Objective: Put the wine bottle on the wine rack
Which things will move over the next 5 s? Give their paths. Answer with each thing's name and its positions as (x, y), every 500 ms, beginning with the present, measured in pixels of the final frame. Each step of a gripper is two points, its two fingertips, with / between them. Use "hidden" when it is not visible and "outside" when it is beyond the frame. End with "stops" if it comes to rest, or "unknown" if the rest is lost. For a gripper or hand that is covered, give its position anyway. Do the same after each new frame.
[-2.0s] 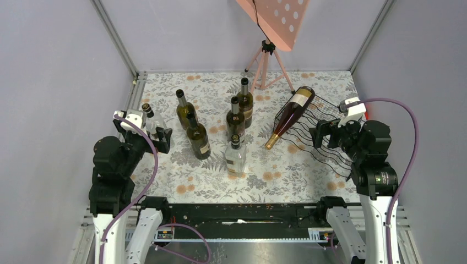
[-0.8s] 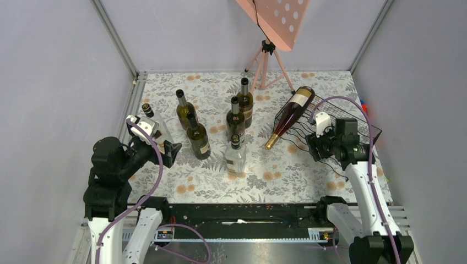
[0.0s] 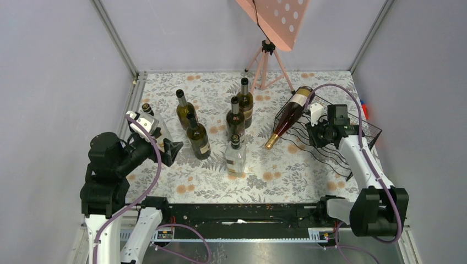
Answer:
red bottle with gold foil: (292, 115) (292, 106) (293, 103) stops
clear glass bottle: (235, 157) (235, 157) (235, 157) (235, 157) (235, 157) (235, 157) (235, 157) (236, 158) (237, 158) (244, 154) (250, 150)
robot's left gripper: (161, 128)/(183, 142) (167, 126)/(187, 141) (179, 119)/(196, 134) (215, 124)/(227, 144) (227, 125)/(240, 143) (231, 130)/(242, 145) (234, 135)/(242, 147) (239, 139)/(242, 144) (236, 140)/(239, 146) (238, 134)/(242, 139) (249, 125)/(253, 129)
robot's right gripper: (310, 142)/(314, 140) (305, 136)/(306, 136) (304, 132)/(305, 132) (301, 126)/(311, 123) (300, 125)/(317, 118) (284, 142)/(296, 132) (281, 147)/(293, 135) (281, 147)/(293, 135) (281, 147)/(293, 134) (271, 151)/(280, 135) (262, 154)/(269, 137)

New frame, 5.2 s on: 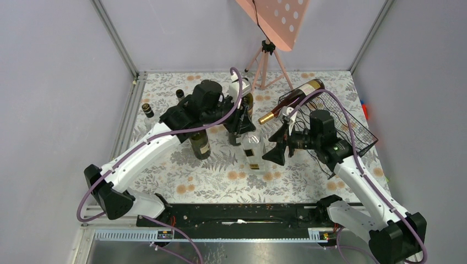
clear glass bottle: (252, 149) (258, 144) (263, 137) (264, 138) (265, 141) (271, 157) (279, 172) (279, 173) (279, 174) (275, 173) (267, 170)
robot's left gripper: (251, 124)/(256, 128) (255, 121)/(259, 124) (257, 109)/(260, 111) (254, 108)/(258, 109) (251, 110)/(258, 113) (242, 115)/(248, 141) (251, 141)/(243, 167) (253, 148)/(242, 168) (249, 151)/(244, 159) (247, 153)/(243, 160) (239, 156)/(237, 163)
robot's right gripper: (262, 156)/(268, 140) (261, 159)/(267, 142) (261, 160)/(267, 144) (262, 158)/(266, 146) (265, 161)/(269, 149) (274, 181)/(276, 169) (277, 189)/(277, 177) (277, 190)/(277, 178) (278, 191)/(277, 179) (279, 192)/(279, 180) (278, 185)/(280, 167)

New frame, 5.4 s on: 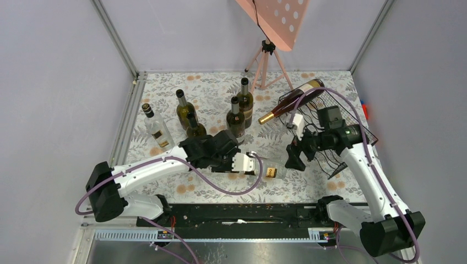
clear glass bottle: (262, 168) (274, 155) (284, 149) (288, 143) (294, 135) (301, 130) (305, 126) stops
robot's left gripper: (227, 160)/(226, 167) (238, 162)/(241, 168) (252, 158)/(256, 164) (255, 156)/(259, 162) (260, 154)/(264, 158) (274, 147)/(279, 151) (281, 144)/(285, 148) (284, 142)/(288, 147) (287, 131)/(297, 142) (280, 135)/(292, 148) (270, 140)/(282, 156)
robot's right gripper: (286, 166)/(293, 148) (291, 148)/(306, 133) (291, 147)/(308, 133) (291, 147)/(308, 133) (291, 147)/(307, 134) (291, 148)/(308, 134) (296, 145)/(314, 133) stops

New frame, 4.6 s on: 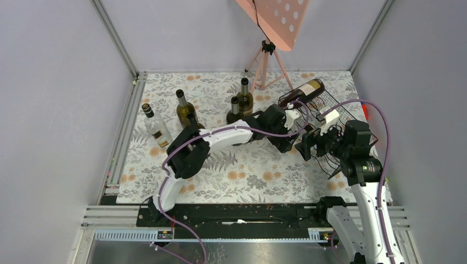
green bottle with brown label: (235, 123) (235, 123) (235, 123) (235, 123) (236, 124) (236, 126) (246, 135) (262, 136) (268, 135) (270, 146) (273, 161)
robot's left gripper: (278, 136)/(291, 149) (267, 138)/(278, 155) (223, 110)/(238, 129) (217, 99)/(236, 114) (230, 104)/(243, 112) (234, 108)/(240, 111) (236, 113)/(241, 116) (247, 113)/(250, 114) (250, 110)/(253, 111) (245, 111)/(252, 115) (245, 130)/(245, 156)
robot's right gripper: (296, 145)/(314, 133) (296, 145)/(314, 133) (294, 145)/(312, 134) (293, 146)/(310, 134) (292, 147)/(309, 135) (290, 148)/(305, 136) (271, 148)/(281, 131) (266, 153)/(275, 135) (268, 156)/(277, 139) (272, 162)/(279, 146) (277, 185)/(280, 170)

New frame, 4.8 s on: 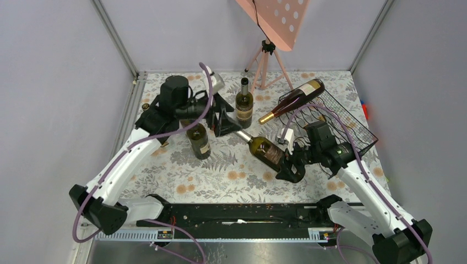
green bottle with brown label: (271, 155) (274, 167) (275, 169) (275, 169) (276, 169) (276, 169) (271, 166) (278, 160) (287, 155) (295, 154) (305, 150)
robot's left gripper: (235, 110)/(243, 128) (250, 143)/(244, 168) (249, 144)/(242, 161) (248, 147)/(243, 159) (248, 142)/(239, 158) (245, 148)/(242, 153) (240, 151)/(238, 157) (231, 158)/(231, 164) (252, 163)/(254, 169) (259, 167)/(261, 172) (268, 165)/(271, 170)
robot's right gripper: (276, 177)/(281, 160) (278, 188)/(280, 173) (278, 189)/(280, 174) (278, 188)/(281, 173) (279, 189)/(282, 174) (280, 189)/(283, 173) (282, 183)/(287, 165) (293, 157)/(308, 141) (309, 130)/(331, 124) stops

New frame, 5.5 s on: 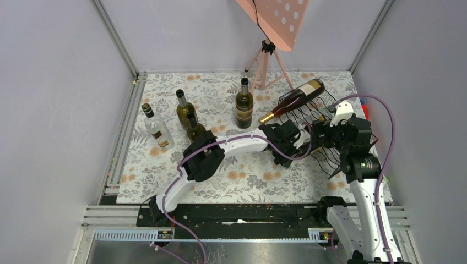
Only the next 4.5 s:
green bottle with brown label: (314, 145) (321, 144) stops
robot's left gripper: (285, 163)/(289, 167) (292, 160)/(296, 164) (297, 159)/(301, 163) (301, 154)/(308, 161) (291, 154)/(301, 165) (277, 149)/(283, 167) (235, 114)/(247, 134) (188, 94)/(210, 109) (186, 111)/(205, 121) (190, 119)/(202, 126)
robot's right gripper: (311, 132)/(334, 127) (315, 131)/(338, 127) (316, 131)/(339, 127) (316, 129)/(340, 126) (314, 130)/(338, 126) (310, 131)/(332, 126) (306, 133)/(328, 126) (302, 137)/(322, 129) stops

